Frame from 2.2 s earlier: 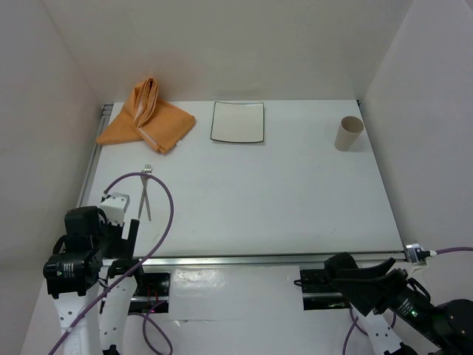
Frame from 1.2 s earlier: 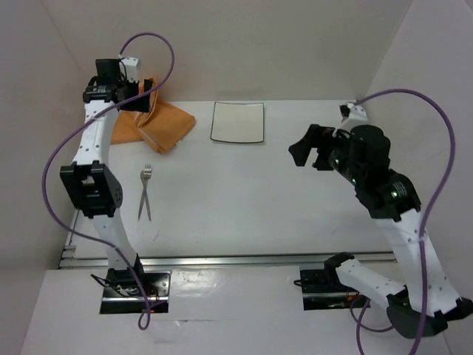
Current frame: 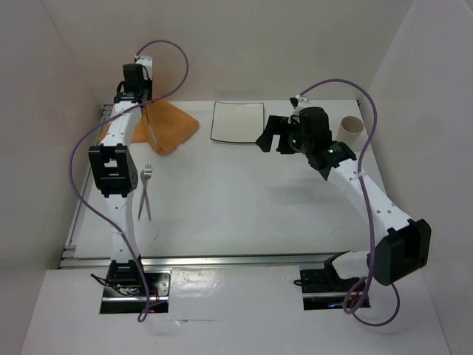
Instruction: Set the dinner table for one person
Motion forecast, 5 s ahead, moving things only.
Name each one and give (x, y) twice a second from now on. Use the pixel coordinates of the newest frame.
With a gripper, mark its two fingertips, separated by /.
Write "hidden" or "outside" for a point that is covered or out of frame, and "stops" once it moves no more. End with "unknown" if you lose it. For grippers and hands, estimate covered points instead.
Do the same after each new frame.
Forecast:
orange cloth placemat: (153, 121) (188, 111) (232, 214) (225, 224) (219, 225) (225, 207) (235, 186) (232, 199) (233, 209) (237, 201) (237, 201)
robot's left gripper: (146, 93)/(146, 93) (192, 66)/(192, 66) (219, 147)/(219, 147) (183, 189)/(183, 189) (181, 189)/(181, 189) (172, 175)/(172, 175) (171, 176)/(171, 176) (172, 182)/(172, 182) (185, 182)/(186, 182) (173, 181)/(186, 181) (168, 181)/(183, 182)
robot's right gripper: (257, 141)/(279, 142) (275, 144)/(300, 148) (297, 151)/(323, 158) (271, 197)/(293, 204) (268, 200)/(280, 206) (285, 171)/(286, 171) (303, 165)/(304, 165) (299, 164)/(300, 164) (286, 176)/(287, 176) (284, 168)/(286, 169) (286, 173)/(303, 179)

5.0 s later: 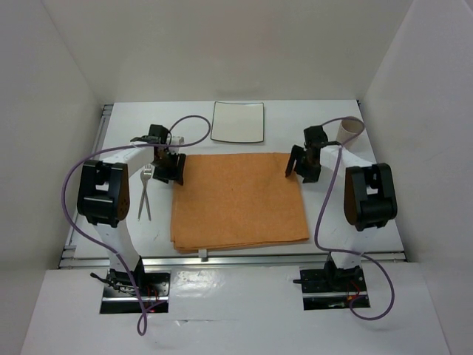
square white plate: (238, 123) (238, 123) (238, 123) (238, 123) (238, 123) (238, 123) (236, 122) (234, 124) (232, 126) (229, 127) (222, 146)
robot's left gripper: (169, 182)/(183, 183) (178, 176)/(184, 177) (177, 177)/(187, 178) (165, 160)/(186, 163) (149, 155)/(173, 159) (138, 163)/(162, 166) (136, 164)/(160, 167) (135, 163)/(159, 166) (135, 163)/(159, 165) (135, 160)/(159, 163) (131, 157)/(155, 159)
robot's right gripper: (287, 176)/(303, 182) (292, 188)/(293, 189) (287, 184)/(297, 188) (279, 149)/(301, 154) (258, 143)/(275, 151) (253, 132)/(265, 141) (253, 134)/(257, 139) (253, 140)/(253, 140) (252, 137)/(252, 137) (249, 140)/(249, 140) (249, 157)/(249, 157)

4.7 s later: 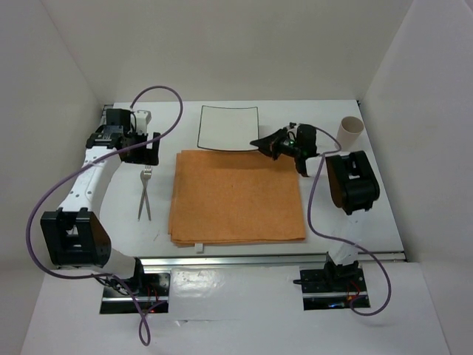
square white plate: (228, 129) (223, 158) (235, 192) (237, 201) (237, 204) stops
metal fork: (144, 189) (144, 189) (144, 189) (144, 189) (144, 189) (144, 189) (144, 189) (143, 190) (143, 190) (141, 191) (148, 173)
robot's left gripper: (133, 159)/(157, 161) (130, 156)/(155, 159) (130, 164)/(155, 167) (130, 165)/(155, 168) (130, 164)/(155, 168) (130, 168)/(154, 172) (128, 171)/(152, 175) (130, 194)/(146, 199) (131, 200)/(143, 204) (140, 201)/(140, 201) (146, 188)/(146, 188)
robot's right gripper: (251, 143)/(251, 143) (250, 180)/(250, 181) (261, 207)/(261, 207) (263, 217)/(264, 217) (261, 218)/(261, 219) (260, 219)/(261, 219) (257, 212)/(264, 222) (265, 201)/(278, 213) (262, 180)/(277, 190) (263, 175)/(279, 184) (269, 171)/(285, 180)

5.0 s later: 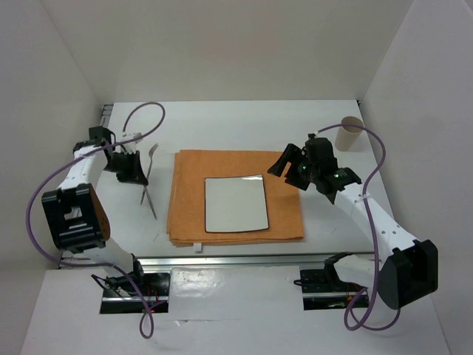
metal fork: (149, 172) (190, 182) (194, 195) stops
metal table knife: (148, 195) (148, 195) (148, 195) (148, 195) (148, 195) (148, 195) (148, 195) (152, 192) (158, 174) (161, 135) (167, 145)
robot's left gripper: (148, 183)/(148, 183) (189, 193)/(189, 193) (194, 205)/(194, 205) (192, 209)/(193, 208) (185, 206)/(191, 200) (145, 171)/(160, 169) (143, 198)/(157, 197) (151, 196)/(151, 196) (158, 172)/(158, 172) (163, 140)/(163, 140) (170, 153)/(170, 153)
robot's right gripper: (269, 171)/(285, 180) (274, 170)/(291, 180) (274, 171)/(291, 180) (274, 172)/(291, 181) (274, 171)/(291, 180) (271, 173)/(289, 180) (271, 172)/(289, 180) (274, 172)/(292, 180) (247, 180)/(262, 179) (183, 170)/(192, 157) (169, 172)/(174, 161)

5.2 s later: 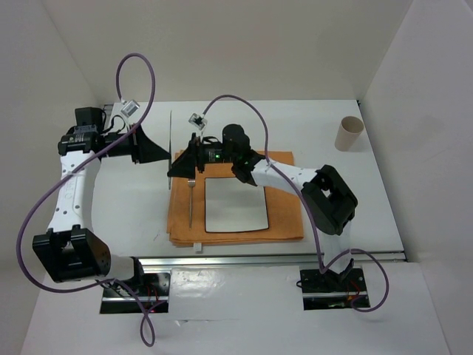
metal table knife: (170, 150) (172, 158) (176, 168) (190, 201) (200, 218) (199, 217) (200, 214) (201, 184) (199, 146) (198, 124) (200, 123)
robot's left gripper: (172, 155)/(172, 155) (174, 163)/(174, 163) (176, 161)/(176, 161) (177, 161)/(177, 161) (175, 183)/(177, 193) (201, 211)/(197, 223) (202, 215)/(201, 216) (207, 193)/(207, 193) (200, 135)/(200, 135) (201, 121)/(201, 121) (204, 124)/(204, 124)
robot's right gripper: (167, 173)/(171, 166) (168, 169)/(168, 169) (174, 171)/(175, 170) (179, 174)/(179, 174) (203, 172)/(206, 171) (258, 158)/(262, 158) (268, 161)/(273, 161) (271, 159)/(276, 159) (236, 154)/(249, 147) (203, 153)/(211, 146) (194, 152)/(200, 147)

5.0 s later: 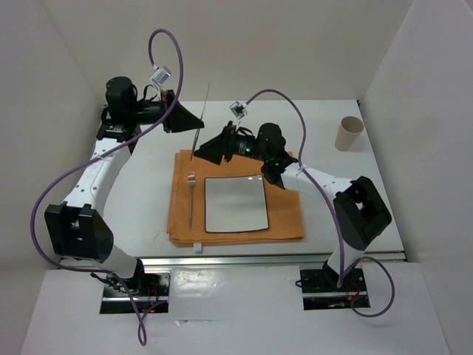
metal table knife: (200, 123) (200, 127) (201, 130) (251, 177) (279, 204) stops
robot's left gripper: (204, 124)/(204, 124) (205, 128)/(205, 128) (204, 129)/(205, 132) (176, 133)/(184, 137) (159, 155)/(168, 159) (158, 156)/(167, 160) (158, 157)/(167, 161) (159, 158)/(168, 161) (159, 152)/(168, 155) (160, 157)/(168, 160) (162, 158)/(170, 161)
robot's right gripper: (194, 152)/(200, 147) (191, 146)/(192, 145) (194, 148)/(195, 148) (257, 174)/(259, 175) (280, 215)/(282, 215) (282, 220)/(283, 220) (280, 219)/(284, 219) (280, 181)/(301, 185) (346, 111)/(364, 124) (350, 119)/(366, 130) (354, 121)/(370, 132)

